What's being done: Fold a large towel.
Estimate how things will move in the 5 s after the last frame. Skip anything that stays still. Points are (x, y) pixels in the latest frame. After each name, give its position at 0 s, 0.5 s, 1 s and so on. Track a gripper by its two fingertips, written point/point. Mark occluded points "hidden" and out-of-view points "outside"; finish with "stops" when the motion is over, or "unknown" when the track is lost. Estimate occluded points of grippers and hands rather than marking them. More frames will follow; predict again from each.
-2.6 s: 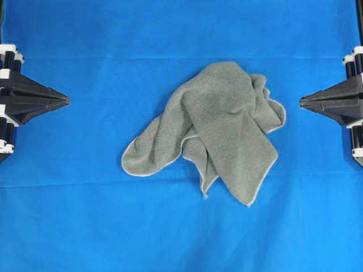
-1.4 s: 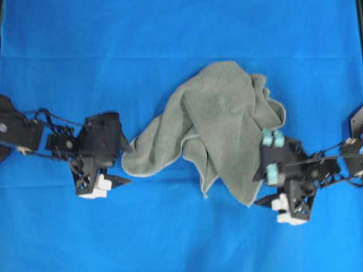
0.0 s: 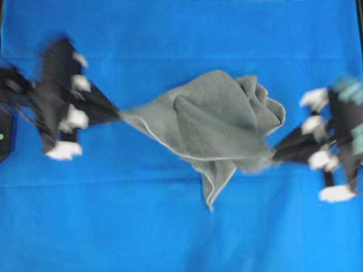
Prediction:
gray towel: (211, 126) (196, 50) (184, 14) (184, 119) (189, 115) (194, 111) (198, 106) (199, 121) stops
robot's left gripper: (124, 112)/(124, 119) outside outside/(7, 1) outside (5, 46)/(4, 53) (55, 5)/(58, 10) (71, 47)/(74, 52) (91, 132)/(93, 135) (103, 157)/(106, 161) (91, 145)/(104, 172) (93, 103)/(106, 129)
robot's right gripper: (268, 164)/(266, 149) outside outside outside (362, 59)/(362, 39) outside (320, 47)/(330, 37) (306, 142)/(312, 133) (299, 156)/(304, 147) (294, 169)/(305, 139) (297, 101)/(319, 73)

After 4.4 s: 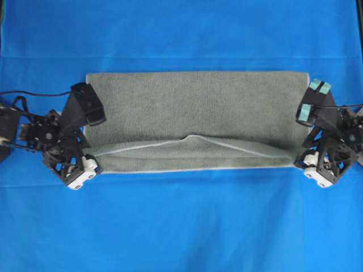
gray towel: (199, 121) (199, 121) (199, 121) (199, 121) (199, 119) (204, 79) (218, 73) (234, 88) (251, 106) (270, 127) (235, 136)
robot's left gripper: (92, 147)/(106, 173) (91, 113)/(103, 139) (104, 77)/(116, 104) (111, 68)/(121, 94) (111, 76)/(113, 79) (105, 46)/(106, 51) (89, 79)/(91, 83) (109, 165)/(108, 170) (190, 219)/(190, 226) (273, 250)/(273, 257) (184, 234)/(185, 239)
robot's right gripper: (293, 170)/(306, 142) (296, 114)/(315, 85) (286, 86)/(306, 60) (282, 86)/(300, 62) (286, 69)/(292, 61) (307, 37)/(316, 28) (320, 22)/(328, 13) outside outside outside outside

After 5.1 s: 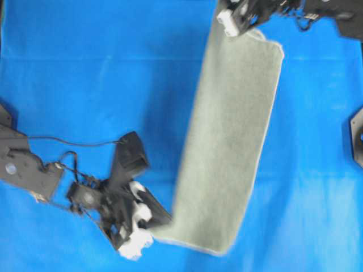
gray towel: (225, 136) (212, 135) (201, 132) (199, 131) (199, 131) (199, 131) (199, 131) (197, 126) (195, 122) (189, 146) (184, 167)
robot's left gripper: (172, 231)/(173, 236) (139, 222)/(141, 226) (138, 207)/(147, 238) (139, 150)/(142, 185) (131, 34)/(140, 71) (157, 9)/(172, 35) (172, 15)/(187, 37) (174, 23)/(176, 26) outside/(164, 2) (146, 96)/(147, 102) (122, 187)/(121, 192)
robot's right gripper: outside (191, 6)/outside (181, 17)/outside (208, 29)/outside (277, 60)/(292, 28) (262, 47)/(280, 23) (247, 46)/(264, 24) (250, 34)/(256, 26) (251, 11)/(258, 2) (239, 103)/(243, 92) (231, 186)/(233, 174)

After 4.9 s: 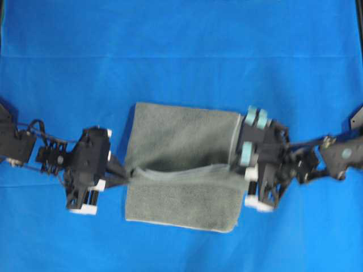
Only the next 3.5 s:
robot's left gripper: (125, 179)/(124, 184) (126, 191)/(125, 197) (132, 198)/(125, 229) (110, 207)/(92, 245) (53, 151)/(30, 195) (34, 110)/(22, 150) (42, 106)/(34, 144) (44, 108)/(36, 144)
robot's right gripper: (235, 173)/(237, 161) (222, 195)/(224, 183) (220, 221)/(223, 187) (231, 230)/(229, 188) (302, 168)/(298, 121) (326, 118)/(331, 82) (318, 116)/(326, 84) (318, 116)/(326, 84)

